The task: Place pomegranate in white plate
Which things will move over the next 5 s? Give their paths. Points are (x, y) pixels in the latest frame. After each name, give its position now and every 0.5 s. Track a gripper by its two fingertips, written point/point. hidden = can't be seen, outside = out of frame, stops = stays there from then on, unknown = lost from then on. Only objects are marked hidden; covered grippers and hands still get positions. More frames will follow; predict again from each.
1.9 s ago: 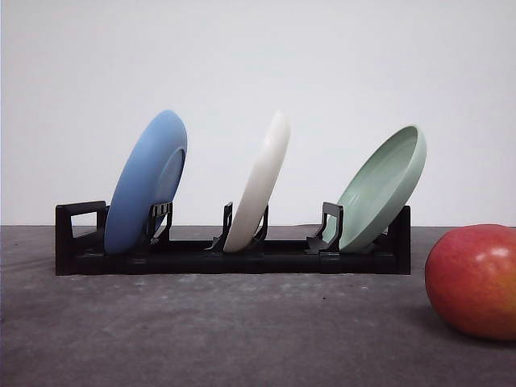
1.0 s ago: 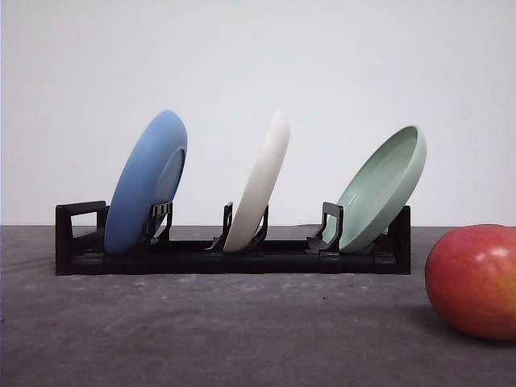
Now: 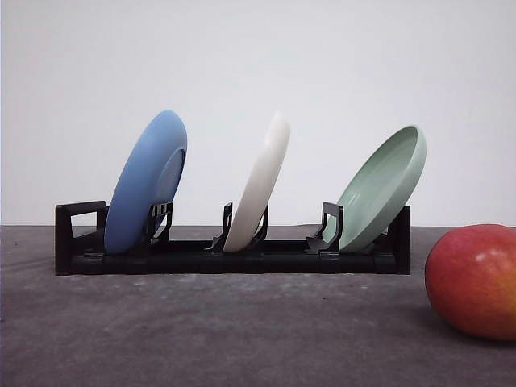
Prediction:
white plate: (259, 182) (259, 182) (259, 182) (259, 182) (259, 182) (258, 179) (256, 158) (225, 163) (169, 189) (138, 226) (162, 279)
robot's left gripper: outside (39, 6)/outside (191, 56)/(214, 42) (258, 144)/(288, 139) (279, 166)/(298, 164) (289, 165)/(290, 164) (296, 113)/(297, 113) (284, 31)/(285, 30) outside (247, 164)/(248, 164) (302, 267)/(304, 268)

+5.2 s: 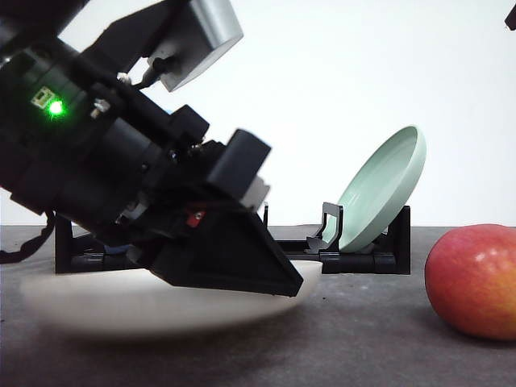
white plate: (170, 297) (171, 315) (168, 321) stops
red pomegranate: (486, 282) (486, 282) (486, 282) (486, 282) (486, 281) (488, 275) (397, 207) (218, 242) (203, 263) (205, 275) (206, 276)
robot's left gripper: (302, 289)/(308, 291) (217, 230)/(249, 222) outside/(26, 156) outside stops
robot's right gripper: (508, 16)/outside (508, 16)/outside (508, 16)/outside (478, 153)/outside (429, 245)/(503, 259) (443, 299)/(500, 307) (348, 227)/(397, 235) (162, 266)/(221, 268) (143, 290)/(209, 289) (138, 252)/(218, 251) (227, 151)/(279, 182)

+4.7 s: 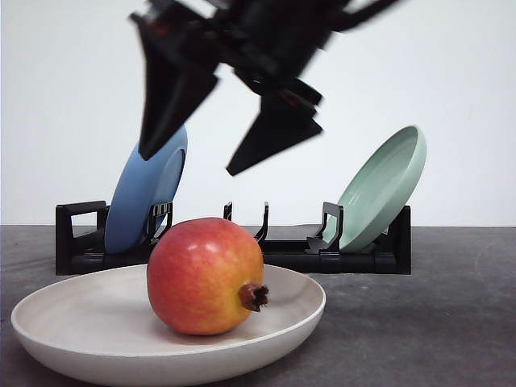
robot's right gripper: (142, 157)/(207, 173) (328, 146)/(375, 178) (436, 145)/(437, 146) (432, 141)/(433, 142) (432, 141)/(433, 141) (432, 141)/(433, 141) (432, 141)/(433, 141) (472, 138)/(473, 138) outside outside outside

